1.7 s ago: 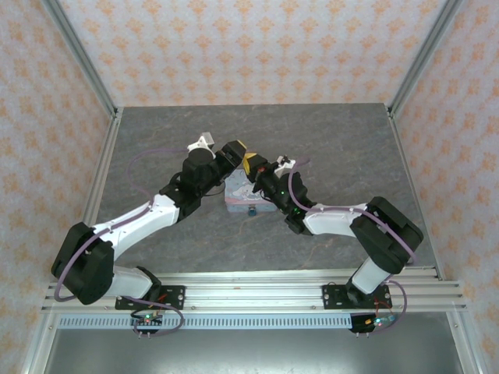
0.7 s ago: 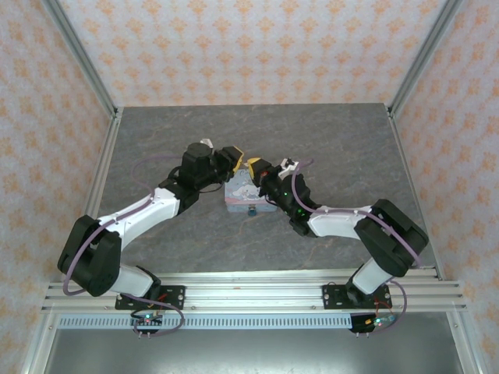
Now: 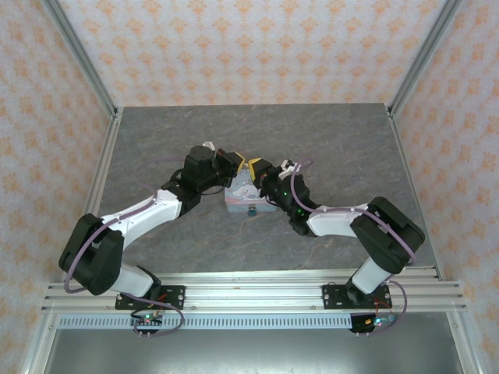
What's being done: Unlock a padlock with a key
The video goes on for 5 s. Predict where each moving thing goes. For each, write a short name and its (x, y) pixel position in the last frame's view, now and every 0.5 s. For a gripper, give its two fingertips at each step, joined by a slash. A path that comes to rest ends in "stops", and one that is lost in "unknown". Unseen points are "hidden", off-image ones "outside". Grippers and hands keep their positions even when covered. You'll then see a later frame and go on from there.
small silver keys on a ring: (246, 165) (247, 161) (253, 154) (256, 149) stops
robot's left gripper: (246, 160)/(246, 160) (246, 154)/(246, 154) (255, 145)/(255, 145) (256, 138)/(256, 138) stops
robot's right gripper: (247, 163)/(247, 165) (280, 159)/(284, 164) (259, 154)/(262, 156) (255, 149)/(258, 151) (257, 145)/(259, 146) (251, 144)/(252, 145) (251, 150)/(253, 152) stops

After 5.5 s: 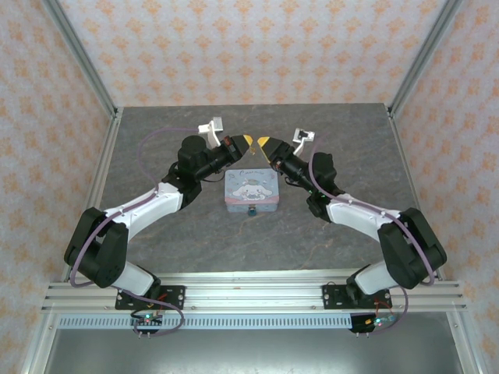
small silver keys on a ring: (252, 150) (252, 150) (252, 150) (252, 151) (252, 153) (251, 153) (248, 152) (243, 152) stops
robot's left gripper: (254, 141)/(254, 141) (254, 141)/(254, 141) (253, 140)/(253, 140) (253, 141)/(253, 141) (253, 141)/(253, 141) (253, 144)/(253, 144) (251, 142)/(251, 142) (242, 143)/(242, 143) stops
robot's right gripper: (256, 145)/(258, 146) (248, 148)/(250, 150) (247, 149)/(248, 150) (248, 152)/(249, 152) (249, 154)/(249, 154) (250, 156)/(250, 156) (255, 157)/(258, 159) (256, 142)/(258, 145) (243, 142)/(244, 145) (238, 149)/(240, 151) (237, 150)/(238, 151)

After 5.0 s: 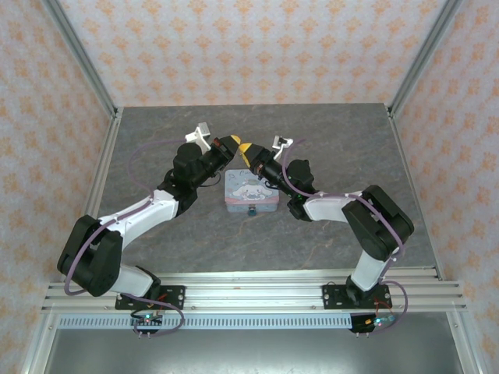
robot's right gripper: (237, 150)/(238, 151) (238, 153)/(238, 154) (239, 152)/(239, 152) (239, 152)/(239, 152) (239, 152)/(240, 155) (245, 153)/(249, 156) (243, 157)/(251, 156) (236, 159)/(245, 157) (234, 157)/(241, 156) (238, 147)/(242, 148) (238, 148)/(241, 149)

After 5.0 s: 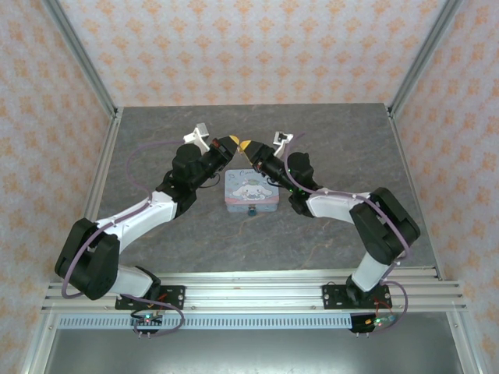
small silver keys on a ring: (240, 150) (240, 150) (240, 150) (239, 150) (240, 151) (248, 155) (256, 160) (263, 165) (263, 174) (263, 183) (265, 184)
robot's left gripper: (240, 140)/(240, 140) (240, 140)/(240, 140) (240, 140)/(240, 140) (240, 140)/(240, 140) (240, 140)/(240, 140) (237, 145)/(237, 145) (223, 152)/(231, 143) (219, 193)/(234, 188) (240, 224)/(250, 224) (245, 214)/(254, 215) (250, 208)/(260, 209)
robot's right gripper: (238, 148)/(241, 149) (239, 150)/(241, 151) (237, 152)/(238, 153) (236, 153)/(237, 154) (237, 153)/(237, 153) (237, 156)/(237, 156) (247, 159)/(247, 159) (262, 167)/(262, 167) (265, 178)/(265, 178) stops

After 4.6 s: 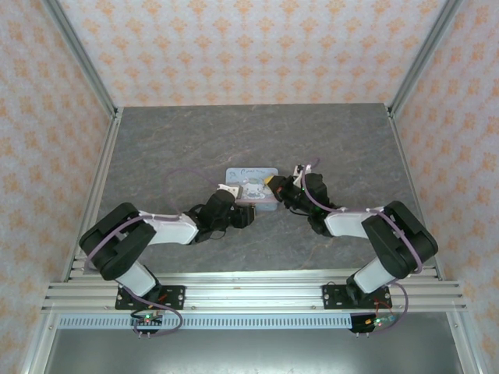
small silver keys on a ring: (264, 185) (266, 184) (267, 183) (267, 182) (269, 181) (271, 181) (272, 180) (272, 180) (273, 180) (277, 176) (283, 172)
blue and pink cartoon tin box: (252, 189) (256, 183) (260, 178) (260, 177) (265, 174) (269, 172) (271, 171) stops
robot's left gripper: (245, 212)/(255, 214) (252, 206)/(262, 207) (260, 198)/(269, 198) (255, 200)/(265, 201) (261, 196)/(271, 198) (270, 194)/(279, 194) stops
robot's right gripper: (263, 183)/(263, 183) (267, 181)/(267, 181) (267, 181)/(267, 181) (267, 181)/(267, 181) (269, 180)/(269, 180) (270, 180)/(270, 180) (271, 179)/(271, 179) (272, 179)/(272, 179) (272, 179)/(272, 179) (276, 177)/(276, 177) (284, 168)/(284, 168)

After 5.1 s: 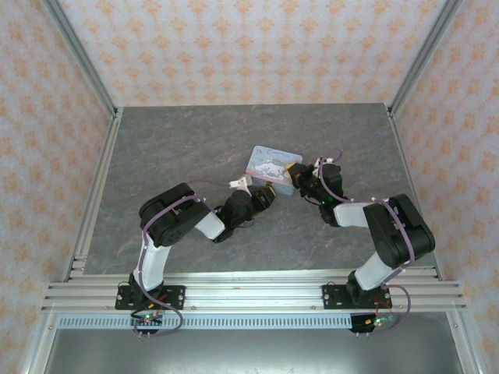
small silver keys on a ring: (284, 171) (282, 172) (281, 172) (281, 172) (281, 171) (282, 171) (284, 171) (283, 190) (282, 203) (284, 198) (283, 195)
robot's right gripper: (284, 169)/(284, 169) (283, 172)/(283, 172) (283, 172)/(283, 172) (283, 171)/(283, 171) (283, 171)/(283, 171) (283, 171)/(283, 171) (284, 172)/(284, 172) (286, 199)/(286, 199) (284, 206)/(284, 206) (285, 201)/(285, 201) (285, 199)/(285, 199)

